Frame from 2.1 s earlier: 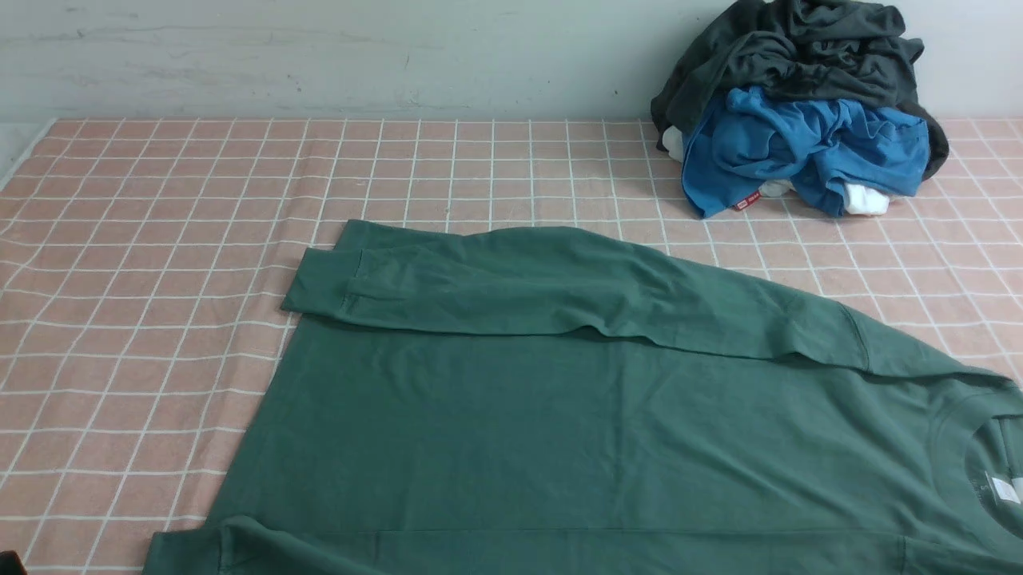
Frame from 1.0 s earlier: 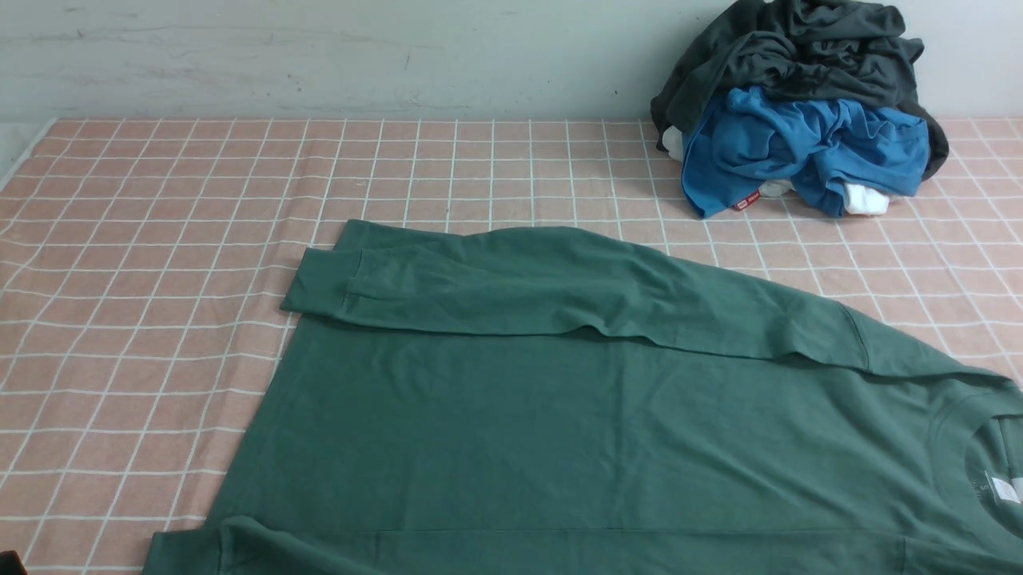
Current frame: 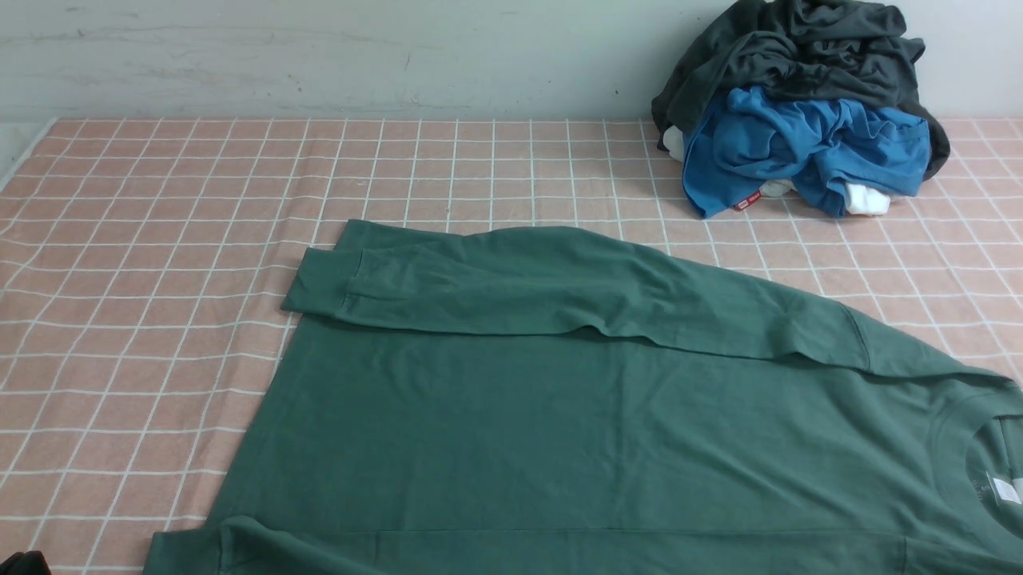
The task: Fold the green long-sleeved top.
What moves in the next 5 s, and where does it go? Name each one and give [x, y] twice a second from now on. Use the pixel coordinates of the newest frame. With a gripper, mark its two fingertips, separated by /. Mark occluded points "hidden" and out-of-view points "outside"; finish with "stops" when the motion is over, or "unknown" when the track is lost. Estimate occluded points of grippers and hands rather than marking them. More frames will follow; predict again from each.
robot's left gripper: [40, 572]/[40, 572] [106, 567]/[106, 567] [108, 533]/[108, 533] [52, 490]/[53, 490] [193, 523]/[242, 544] [250, 525]/[277, 540] [296, 362]/[298, 364] [320, 334]/[336, 342] [274, 256]/[329, 271] [289, 285]/[337, 296] [309, 277]/[311, 278]
robot's right gripper: outside outside outside outside [970, 570]/[970, 570] [961, 540]/[961, 540] [955, 501]/[955, 501] outside [986, 468]/[989, 468] [957, 463]/[959, 462] [951, 455]/[953, 455]

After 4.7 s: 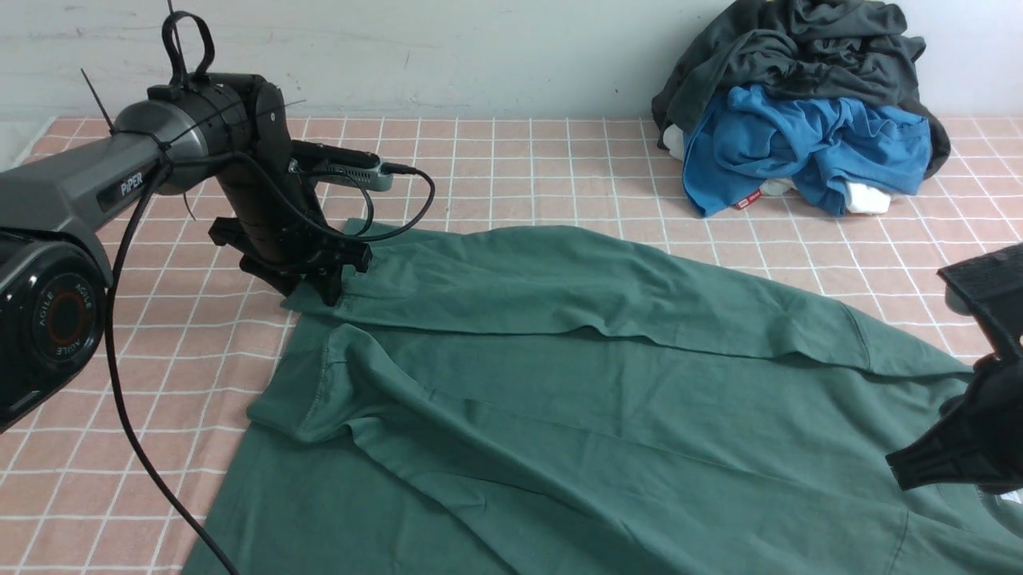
green long-sleeved top: [591, 430] [591, 430] [591, 431] [594, 434] [595, 436] [595, 436] [595, 436] [591, 437] [585, 440] [580, 442] [568, 413]
robot's left gripper: [296, 288]/[330, 296] [317, 254]/[318, 254] [287, 217]/[289, 217] [240, 471]/[244, 471] [233, 539]/outside outside outside outside outside outside [229, 557]/[229, 558]
robot's right gripper: [951, 456]/[954, 455] [950, 454]/[953, 453] [937, 447]/[941, 446] [904, 455]/[909, 453] outside outside outside outside outside outside [855, 573]/[854, 573]

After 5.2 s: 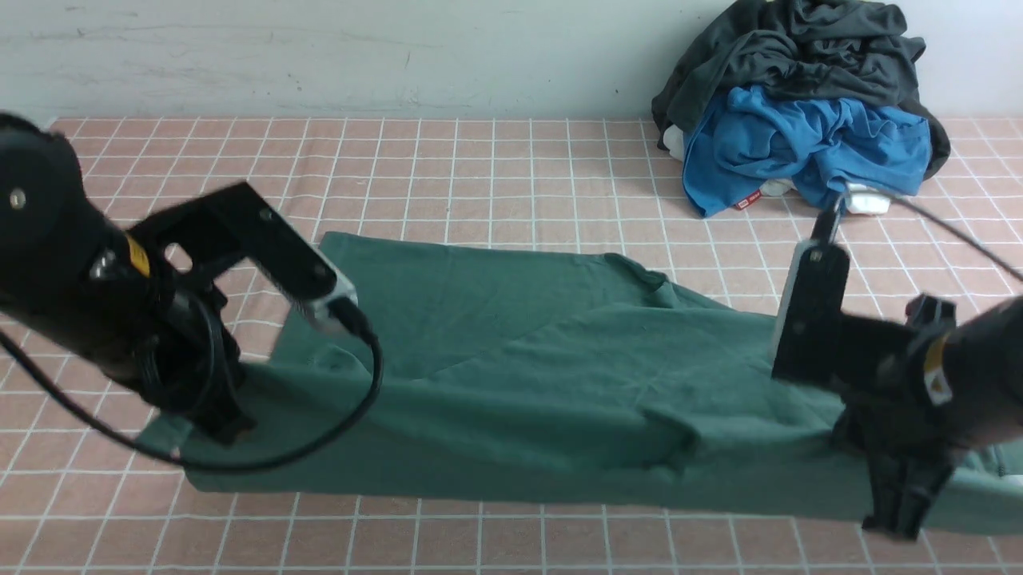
green long-sleeved top: [563, 398] [577, 378] [591, 358] [603, 342] [603, 345] [606, 342] [609, 338] [613, 335] [688, 318] [663, 341] [643, 351]
robot's left gripper: [222, 389]/[224, 390] [300, 207]/[301, 209] [315, 196]/[326, 208] [276, 216]/[317, 234] [291, 365]/[291, 365] [271, 377]/[271, 377] [271, 378]/[271, 378] [252, 372]/[252, 372] [199, 246]/[199, 246] [187, 229]/[187, 229] [165, 220]/[165, 220]
robot's right gripper: [851, 447]/[852, 445] [831, 274]/[832, 273] [787, 254]/[793, 248] [829, 255]/[866, 241] [898, 380]/[940, 374] [989, 388]/outside [949, 403]/[1014, 417] [988, 342]/[992, 341] outside [557, 222]/[561, 220] [462, 202]/[513, 179]

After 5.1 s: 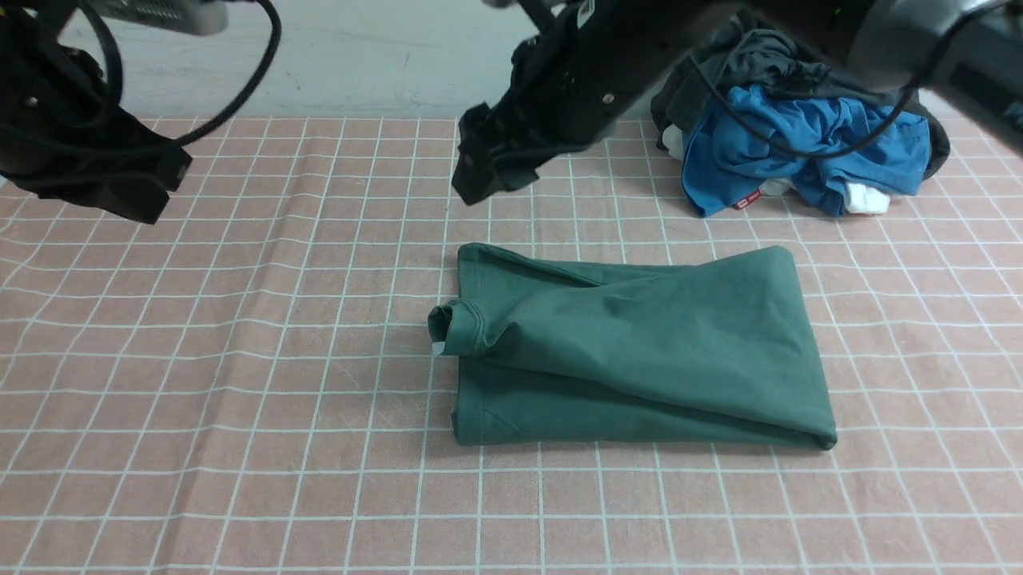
robot's left gripper: [152, 208]/[152, 208] [32, 387]/[32, 387] outside outside outside outside outside outside outside [18, 518]/[19, 519] [2, 570]/[2, 570]
robot's right gripper: [465, 185]/[518, 157] [631, 225]/[658, 203] [865, 247]/[865, 247] [934, 305]/[934, 305] [950, 307]/[950, 307] outside outside stops

